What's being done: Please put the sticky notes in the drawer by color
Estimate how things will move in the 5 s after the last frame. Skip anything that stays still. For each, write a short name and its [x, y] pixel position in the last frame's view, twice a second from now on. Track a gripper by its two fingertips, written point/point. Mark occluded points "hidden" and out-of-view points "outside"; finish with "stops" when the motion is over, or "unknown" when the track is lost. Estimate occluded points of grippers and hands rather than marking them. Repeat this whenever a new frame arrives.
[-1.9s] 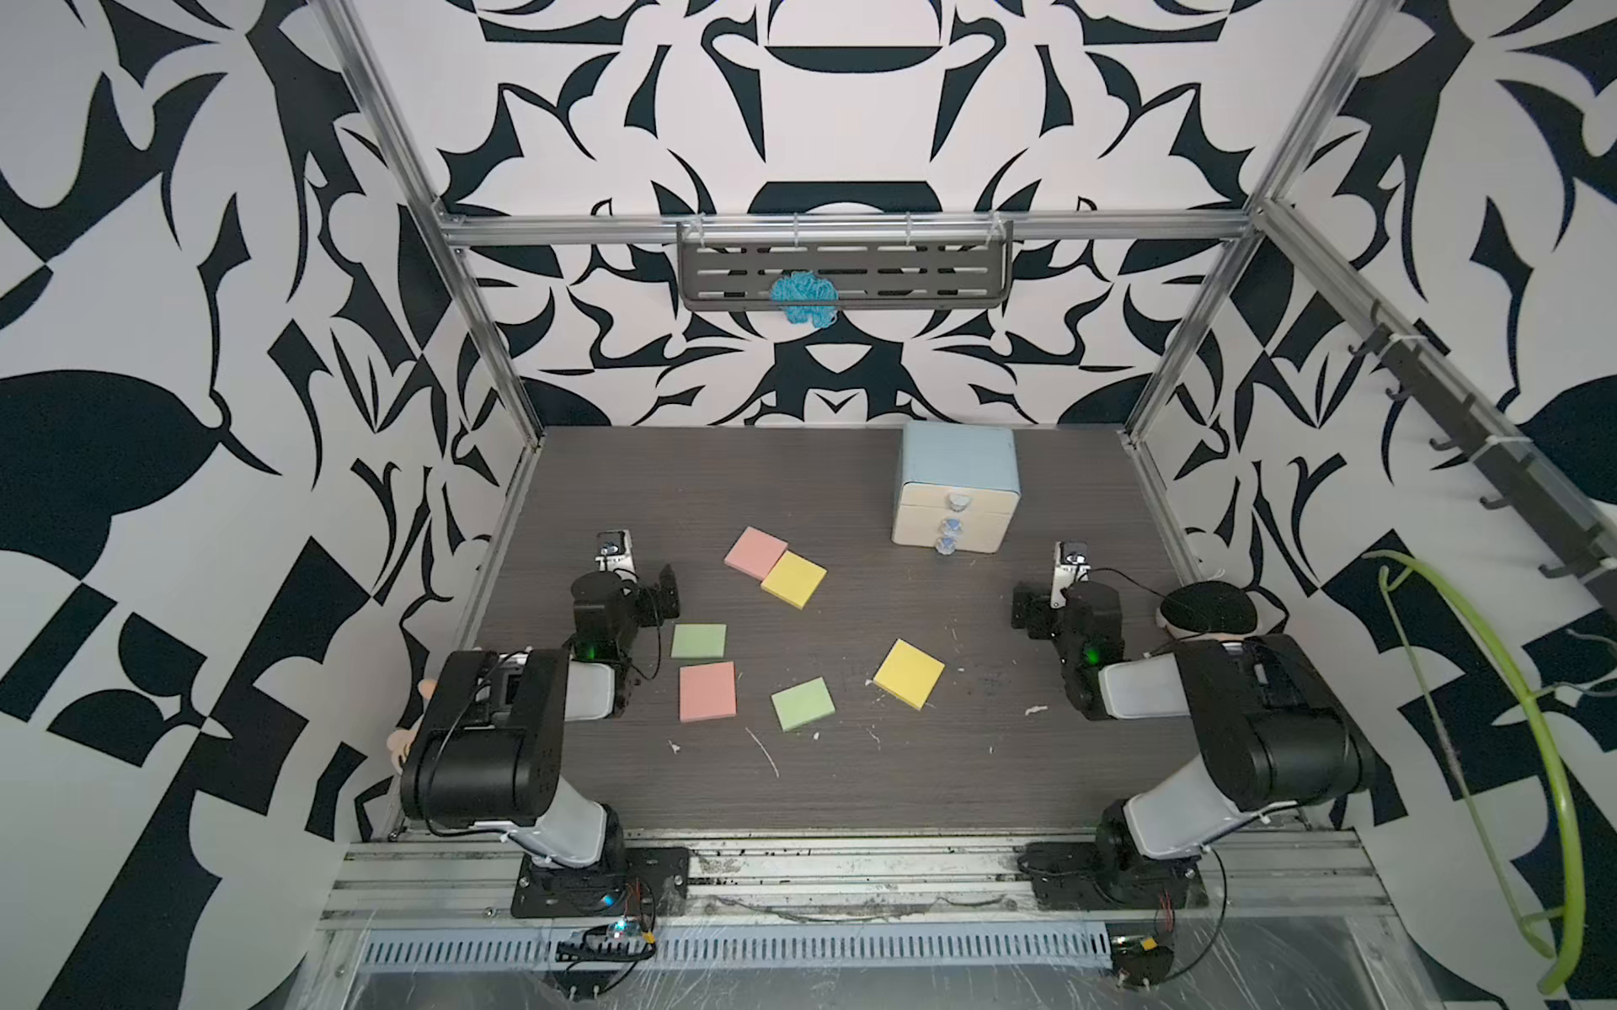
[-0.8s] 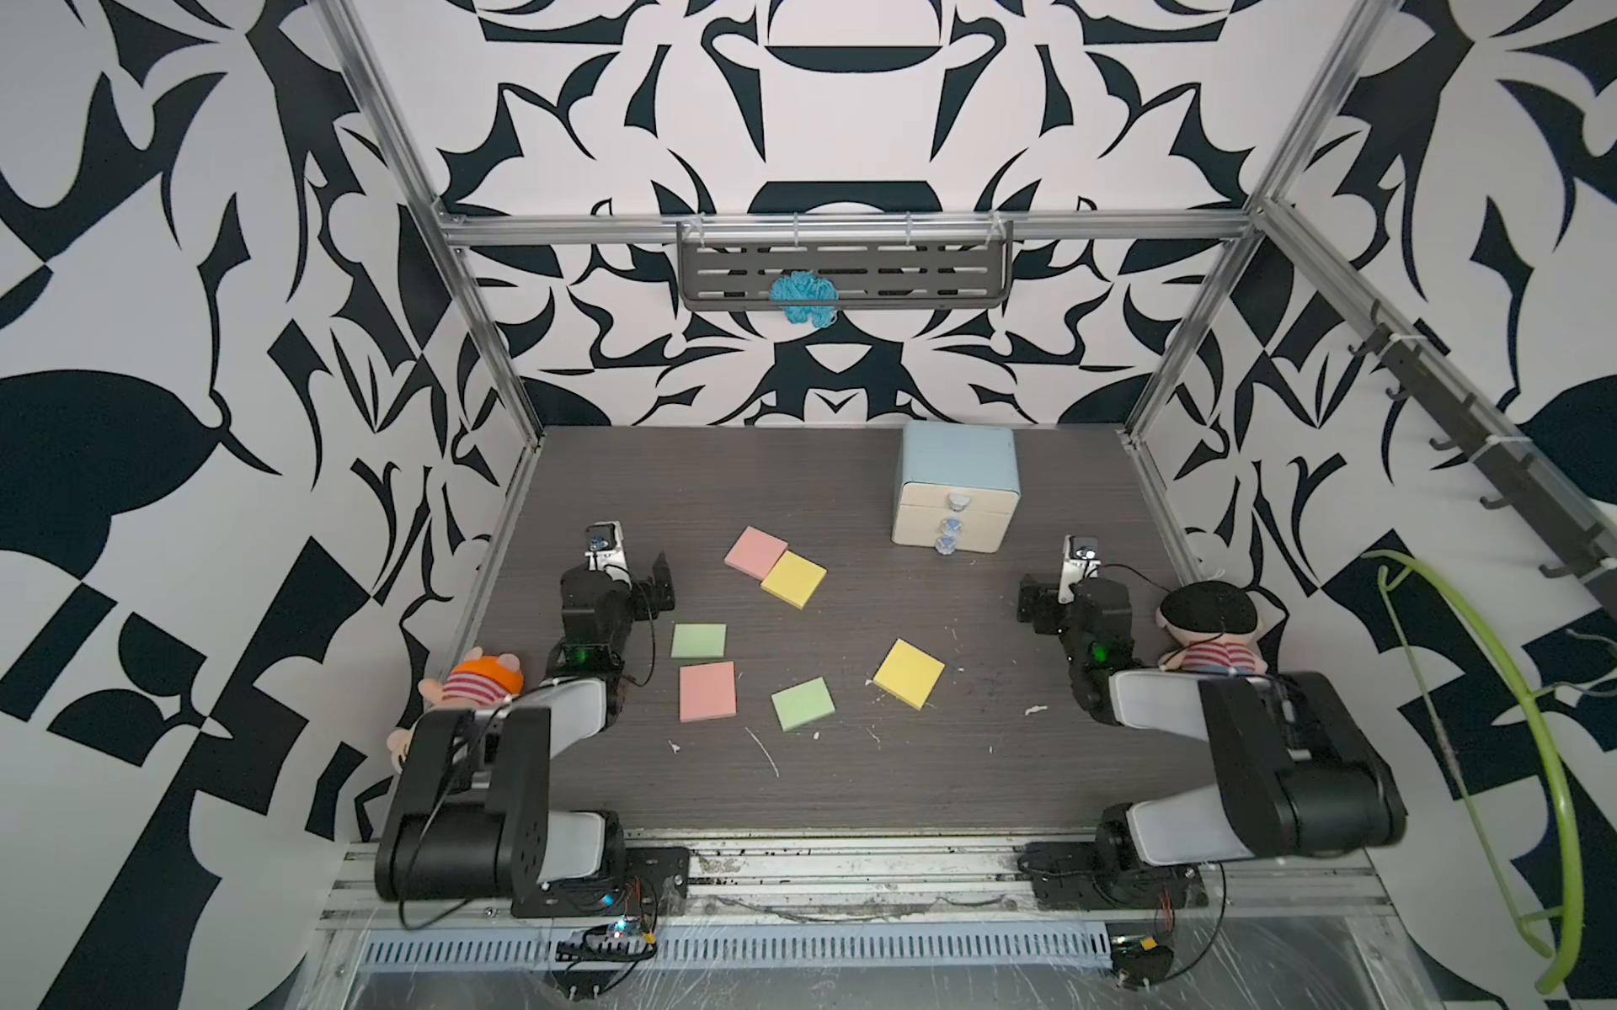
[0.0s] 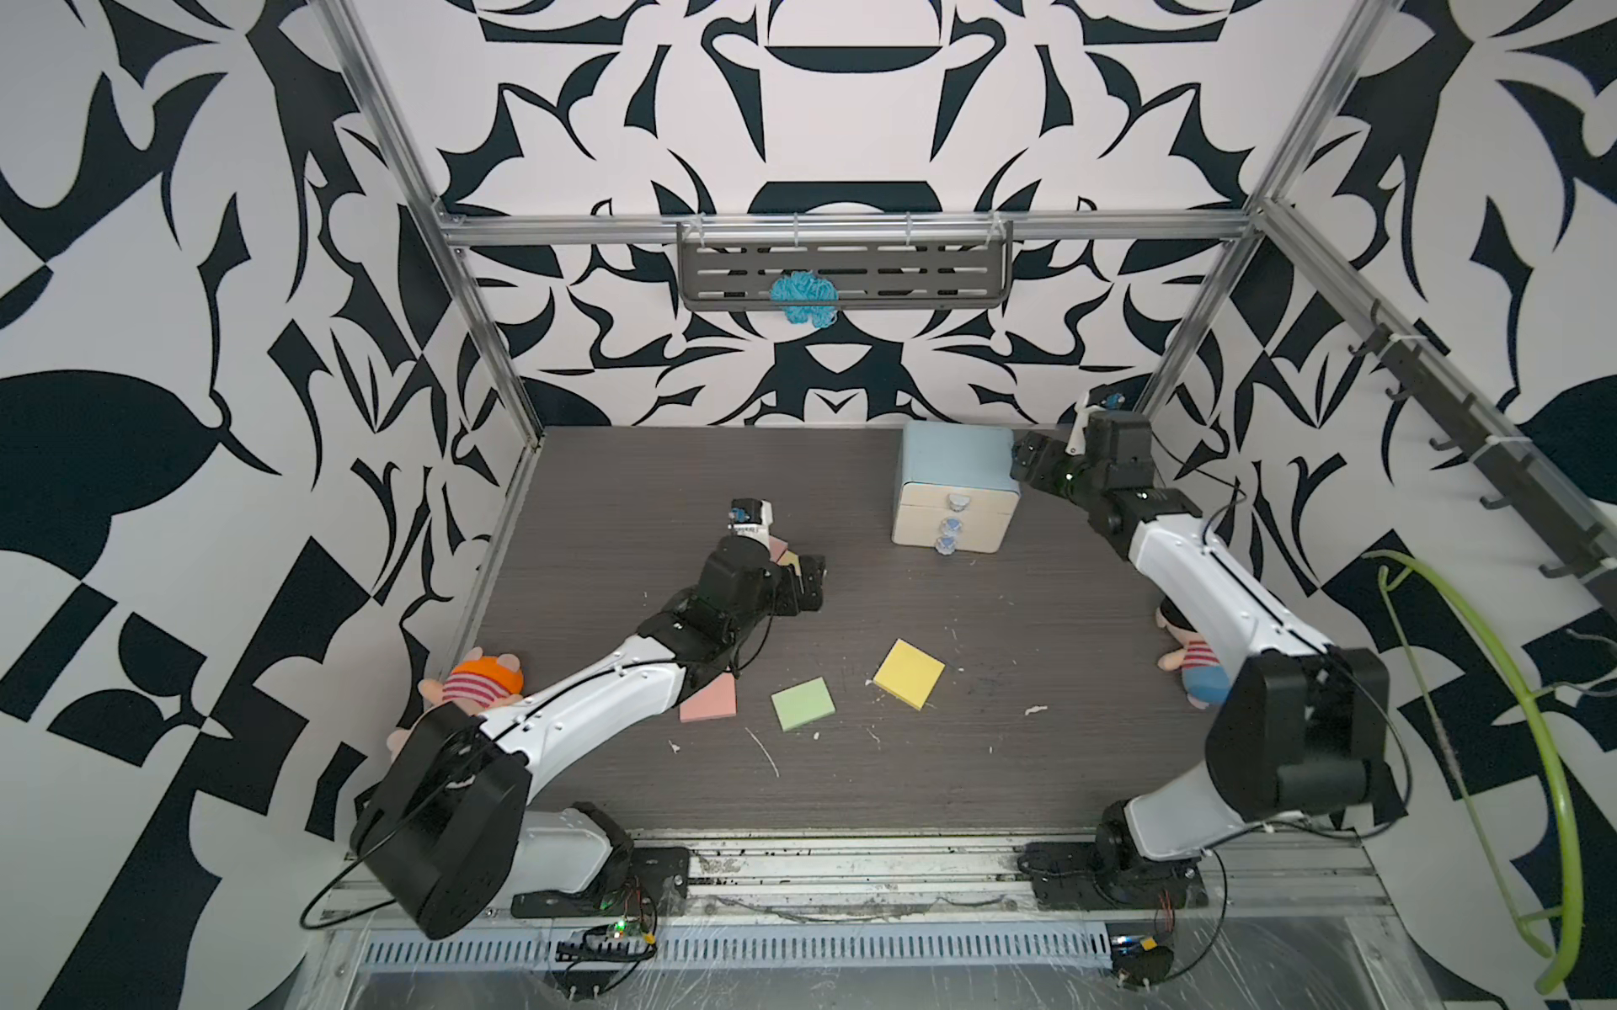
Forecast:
light blue mini drawer cabinet: [955, 485] [955, 485] [937, 487] [887, 492] stops
cream drawer with blue knob: [958, 487] [958, 487] [940, 490] [887, 497] [887, 497] [895, 500] [902, 502] [894, 502] [894, 502] [902, 515] [907, 528]
cream drawer with blue knob: [953, 510] [953, 510] [935, 513] [884, 520] [884, 520] [892, 523] stops
left gripper: [776, 555]/[824, 558] [801, 568]/[844, 578] [803, 561]/[844, 571] [808, 550]/[849, 561] [836, 454]/[854, 492] [845, 468]/[866, 503] [854, 480]/[877, 513] [844, 465]/[862, 497] stops
right gripper: [1016, 470]/[1023, 439] [993, 460]/[1003, 437] [978, 457]/[988, 439] [925, 462]/[935, 447] [953, 462]/[963, 432] [934, 501]/[946, 476] [917, 538]/[930, 518] [892, 525]/[902, 513] [892, 520]/[897, 513] [900, 543]/[905, 533] [905, 568]/[912, 558]

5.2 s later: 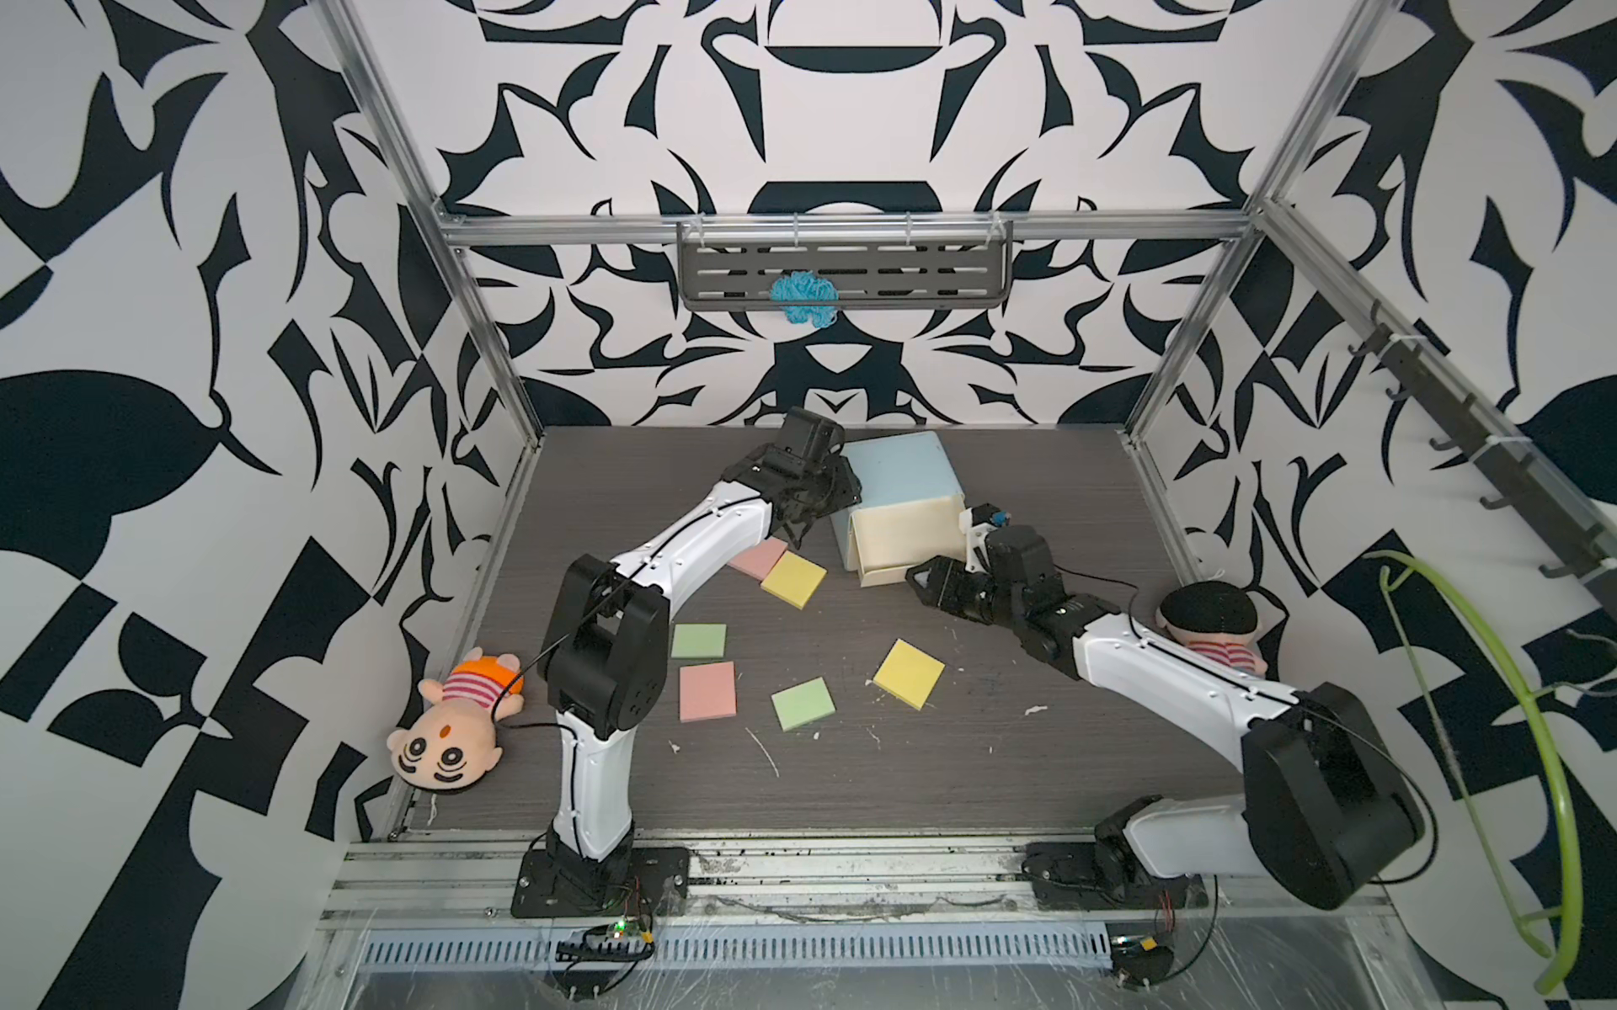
left gripper: [841, 465]/[859, 497] [841, 465]/[859, 497] [839, 465]/[857, 499] [841, 465]/[858, 500] [841, 465]/[859, 500] [841, 465]/[859, 500] [841, 465]/[859, 500] [832, 468]/[848, 507] [780, 506]/[799, 551] [716, 627]/[765, 641] [678, 699]/[748, 692]
right gripper: [907, 578]/[915, 568] [926, 582]/[929, 562] [980, 591]/[983, 565] [963, 591]/[971, 574] [957, 581]/[967, 566] [958, 574]/[968, 561] [964, 567]/[974, 553] [959, 578]/[971, 571] [904, 601]/[938, 636] [865, 626]/[903, 660] [841, 641]/[881, 674]

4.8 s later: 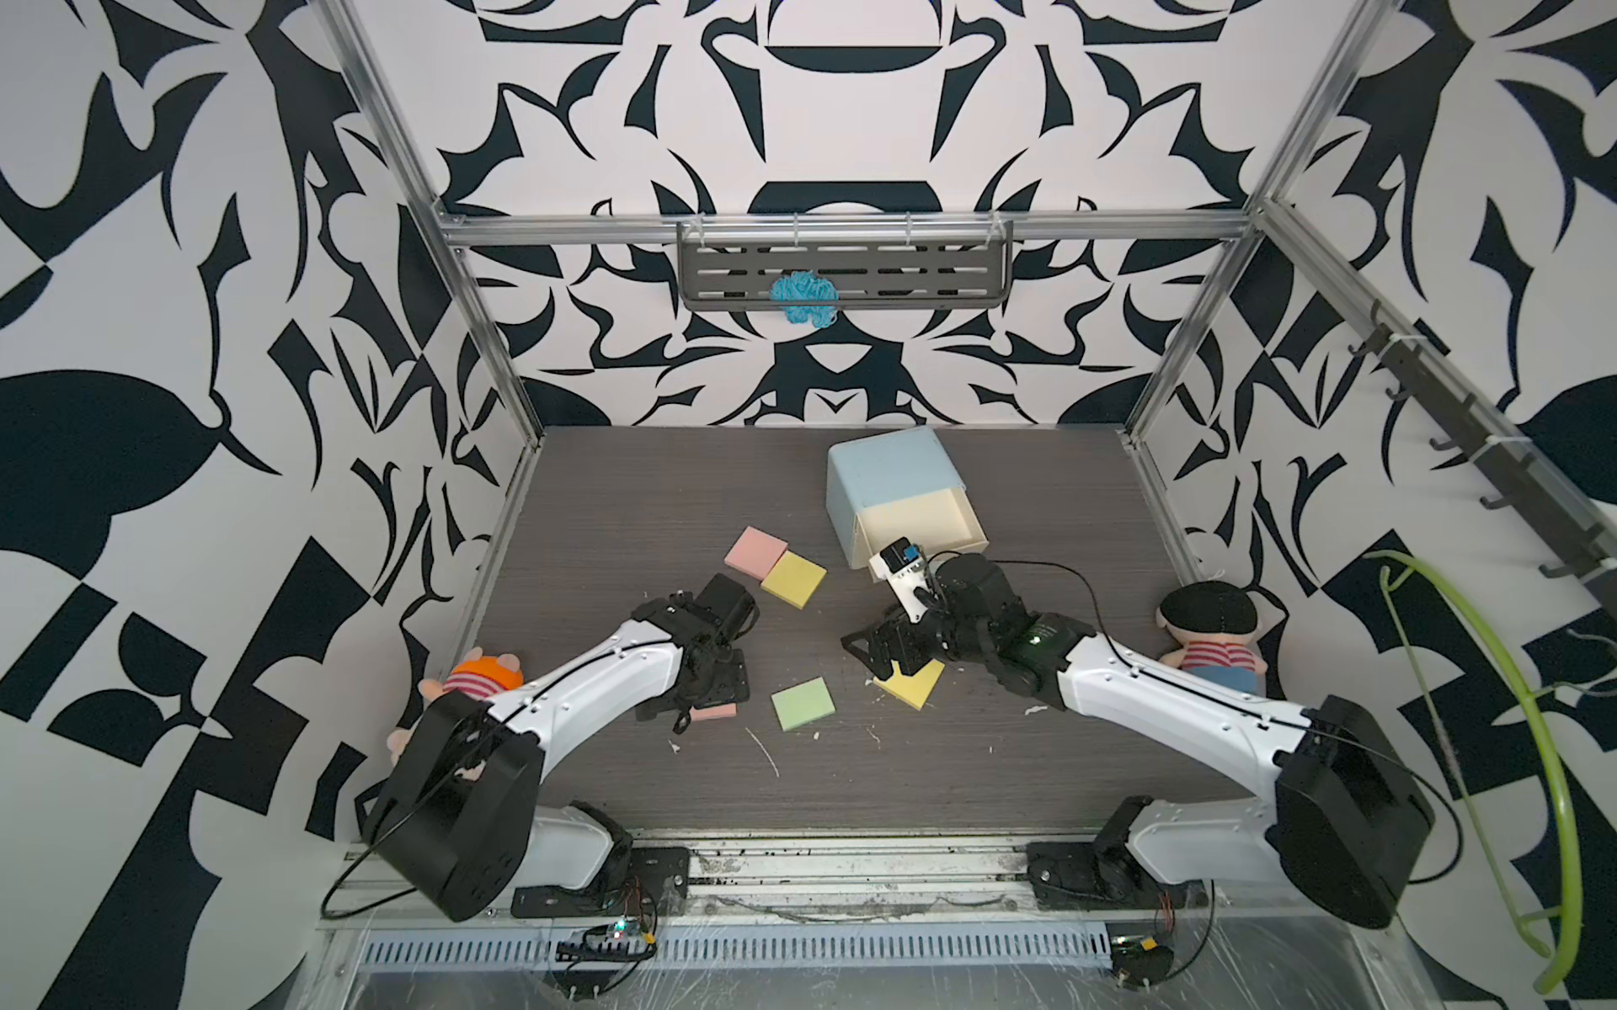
pink sticky note pad: [707, 689] [711, 689] [712, 689] [712, 688] [729, 671] [761, 639] [780, 621] [786, 616] [805, 603] [882, 548] [920, 539]
left gripper: [677, 699]/[745, 694] [679, 698]/[753, 690] [681, 696]/[757, 686] [683, 695]/[753, 685] [701, 679]/[764, 662] [736, 649]/[788, 620] [763, 631]/[800, 599] [771, 626]/[803, 593] [776, 600]/[794, 559] [784, 609]/[796, 557] [812, 646]/[857, 603]
right gripper: [841, 641]/[882, 674] [841, 641]/[880, 674] [839, 639]/[876, 672] [832, 634]/[869, 667] [811, 642]/[849, 675] [785, 649]/[822, 679] [790, 625]/[811, 645] [789, 619]/[803, 630] [809, 609]/[820, 621] [884, 557]/[892, 569] [920, 537]/[927, 549]

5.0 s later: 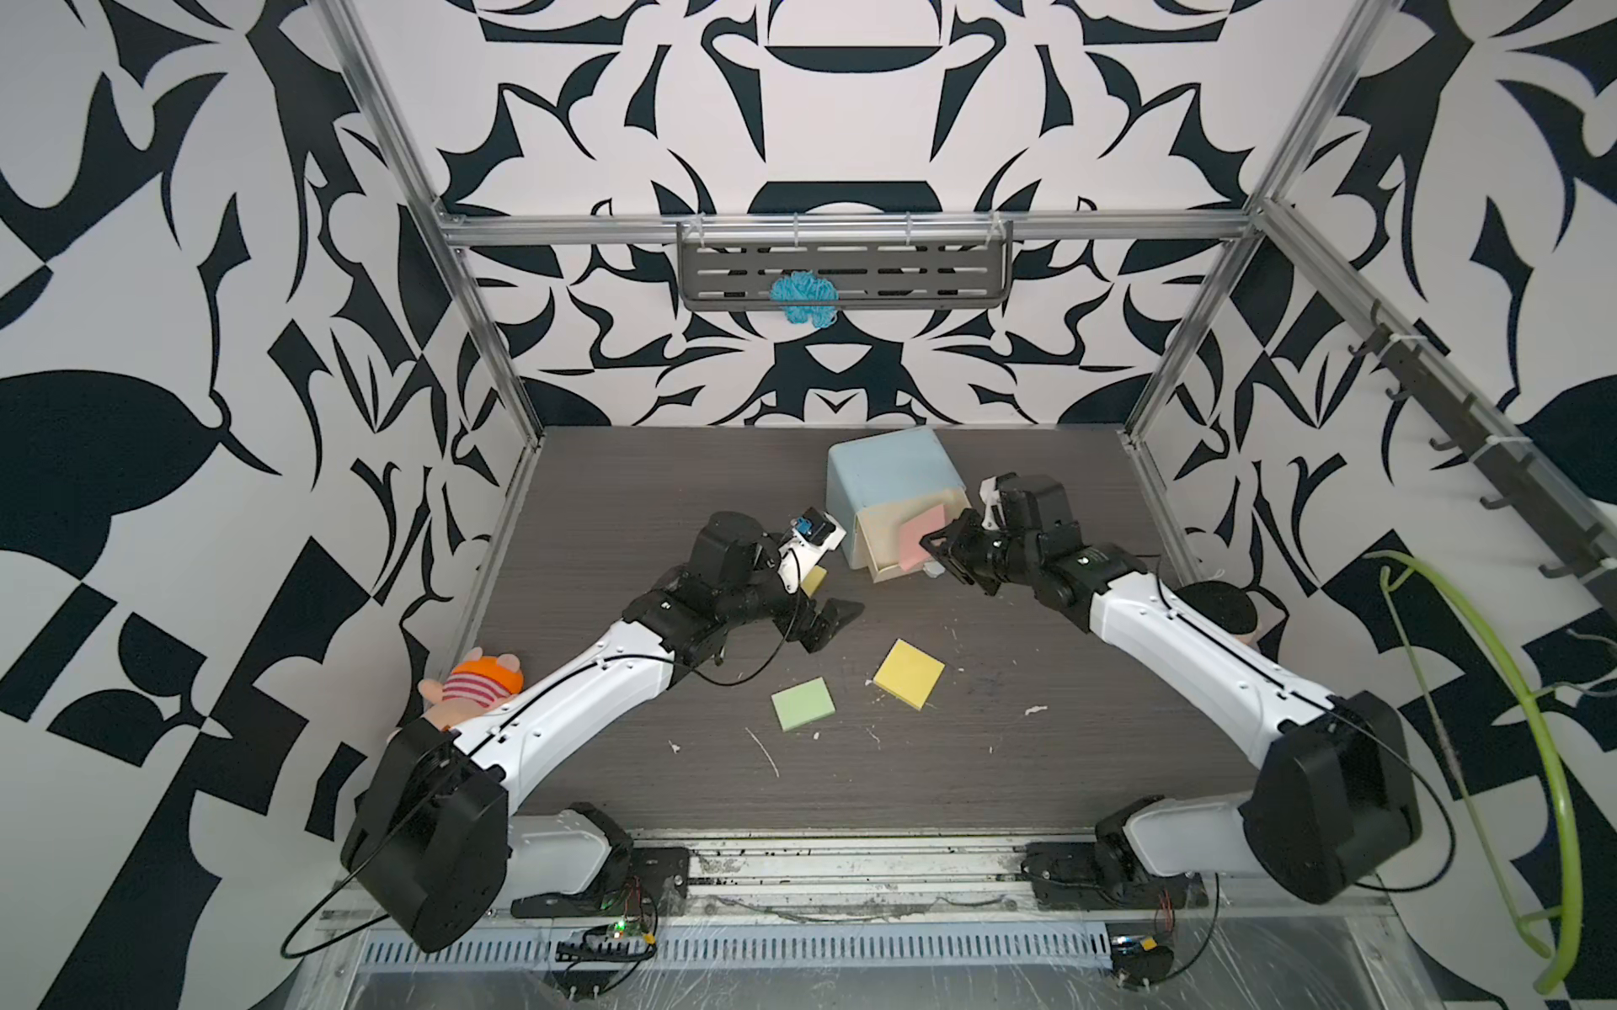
left gripper: [814, 649]/[862, 606] [814, 649]/[864, 606] [814, 649]/[864, 606] [801, 595]/[825, 556] [770, 537]/[808, 529] [763, 531]/[806, 535] [740, 544]/[789, 555] [733, 548]/[781, 563] [727, 550]/[775, 566] [733, 552]/[777, 557] [770, 555]/[797, 527]
right gripper: [922, 535]/[930, 548] [904, 524]/[916, 539] [912, 509]/[938, 536] [933, 505]/[952, 539] [923, 529]/[947, 565] [922, 541]/[947, 579] [920, 543]/[946, 581] [920, 543]/[945, 581] [917, 543]/[943, 580] [899, 542]/[930, 576] [863, 536]/[896, 564]

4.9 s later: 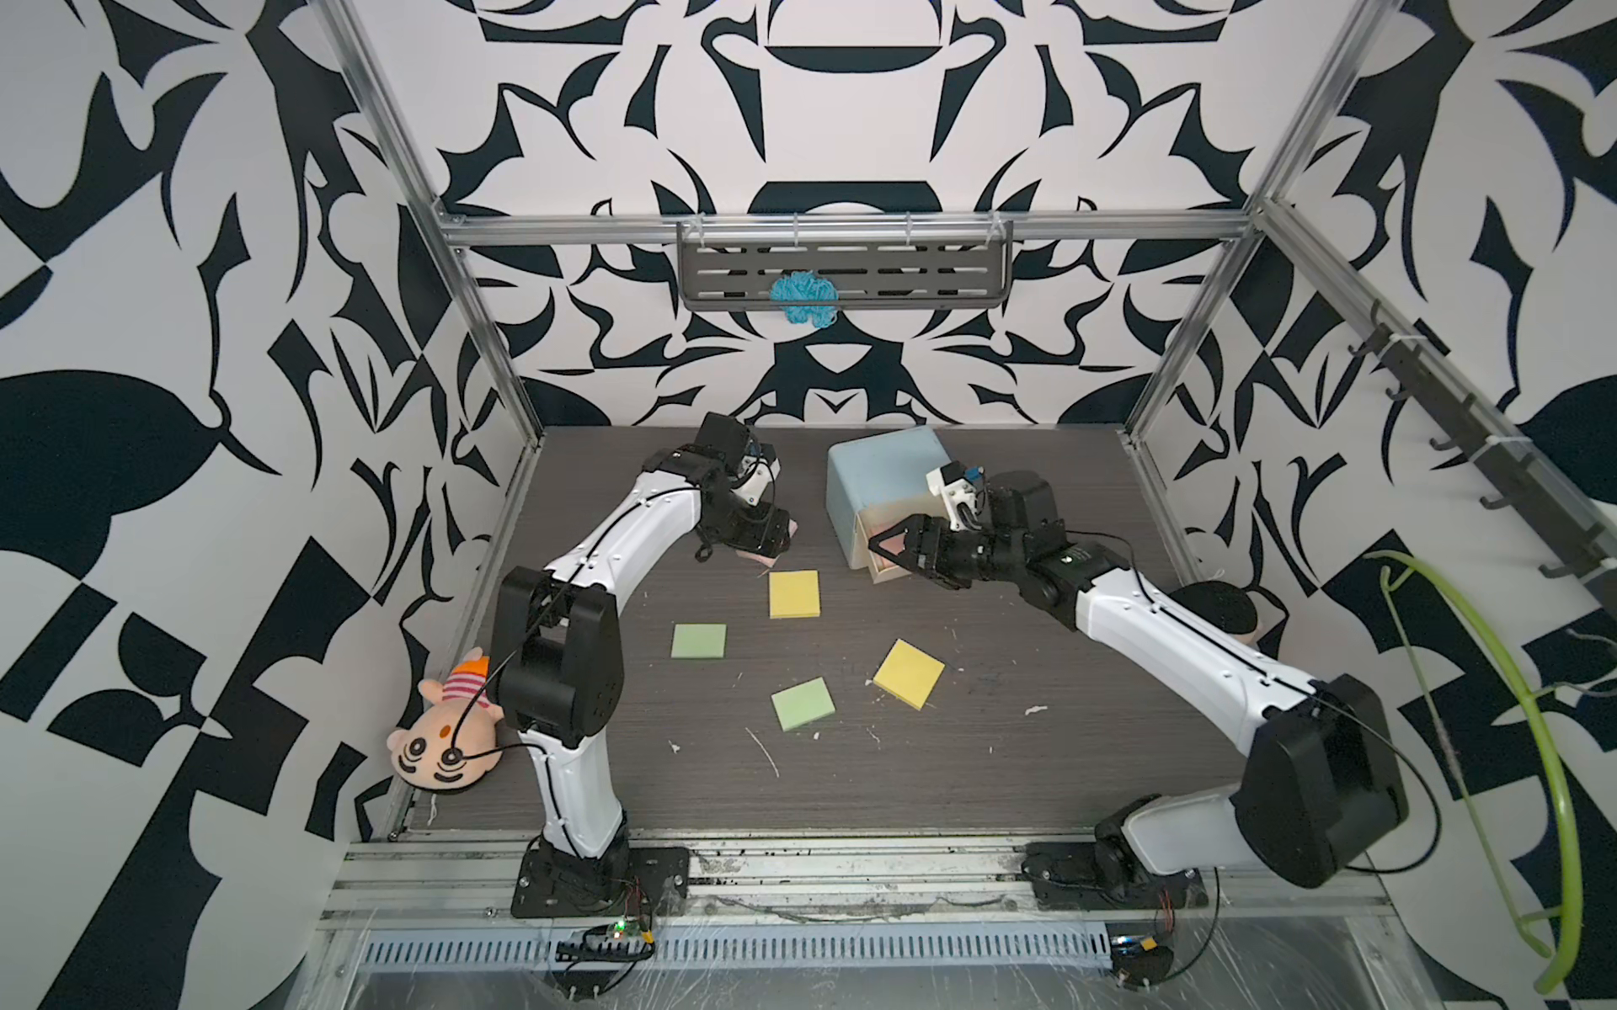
pink sticky note pad: [768, 538] [791, 535] [807, 533] [808, 533] [842, 525] [902, 517] [929, 515] [931, 524] stops
left gripper: [763, 555]/[791, 525] [787, 555]/[815, 531] [803, 555]/[831, 535] [803, 557]/[831, 537] [797, 572]/[831, 543] [822, 613]/[866, 578] [853, 637]/[904, 602] [861, 632]/[911, 597] [878, 573]/[910, 535] [863, 498]/[891, 476] [851, 503]/[881, 485]
right gripper: [869, 540]/[905, 568] [845, 525]/[874, 553] [827, 517]/[848, 540] [824, 522]/[833, 534] [859, 513]/[866, 523] [920, 506]/[927, 516] [948, 505]/[956, 515] [950, 500]/[970, 528] [967, 516]/[992, 547] [959, 585]/[988, 620] [945, 599]/[977, 637]

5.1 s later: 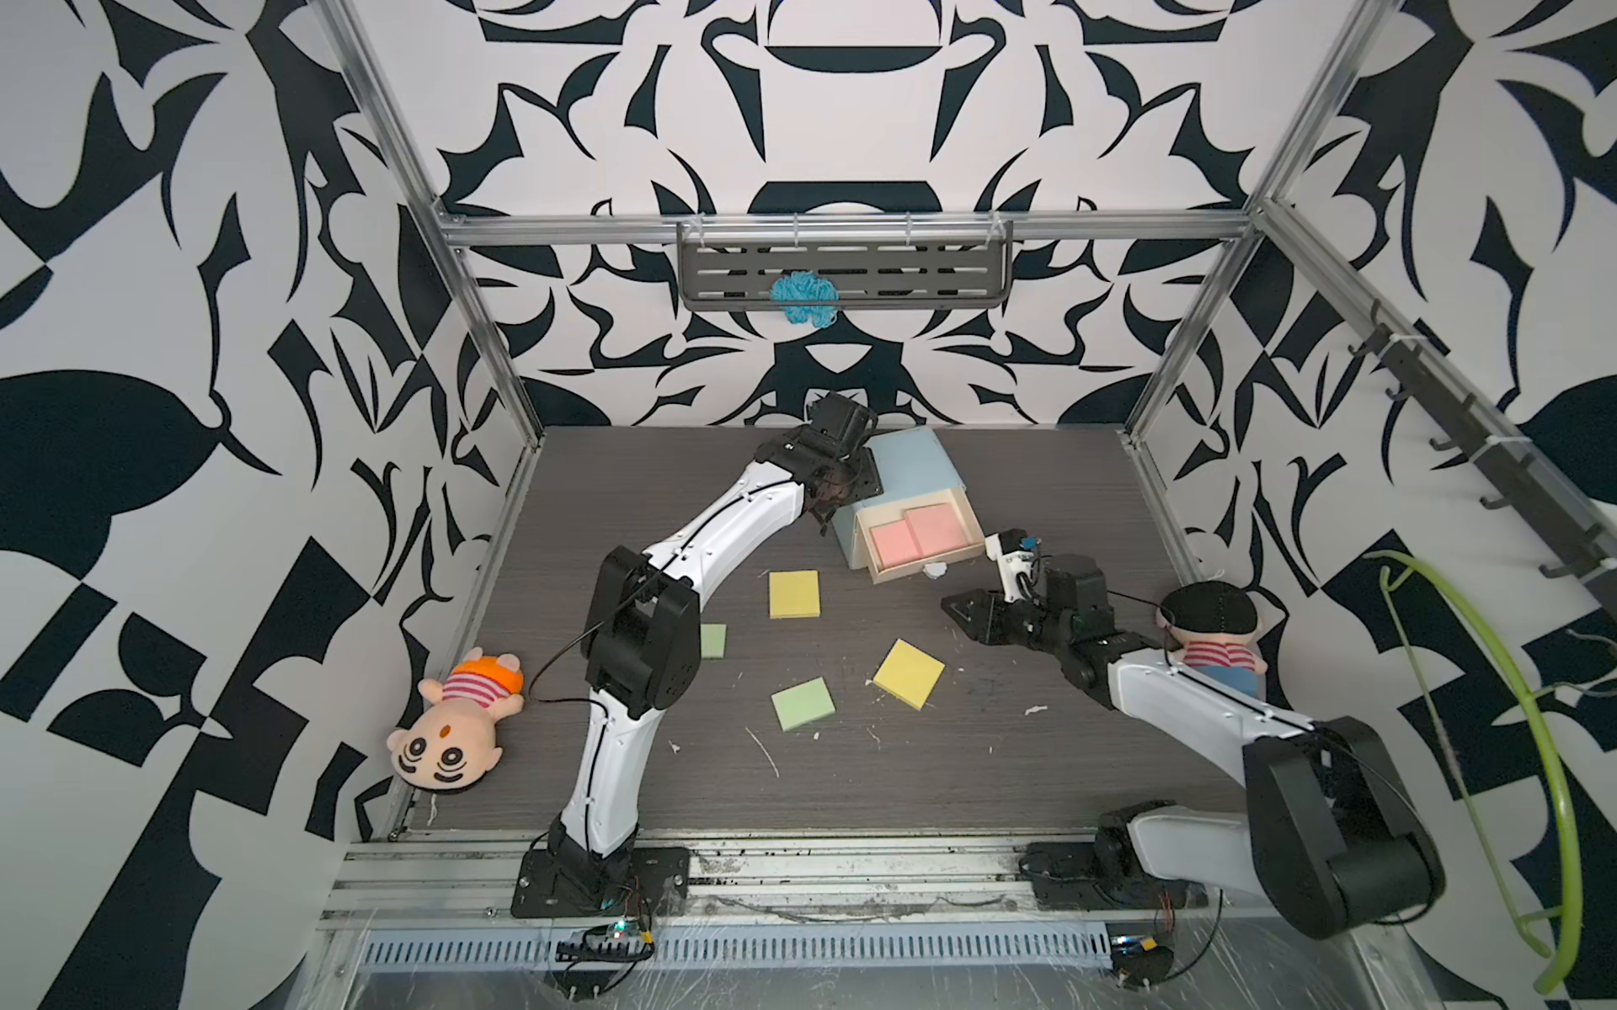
cream drawer with blue knob: [917, 530] [917, 530] [912, 515] [902, 497] stops
right gripper: [942, 601]/[975, 639] [927, 578]/[960, 621] [922, 553]/[955, 598] [911, 527]/[938, 570] [915, 537]/[939, 578] [903, 542]/[923, 576] [895, 532]/[914, 560] [899, 529]/[909, 542] [914, 560]/[924, 572] [911, 572]/[927, 594] [926, 579]/[947, 619]

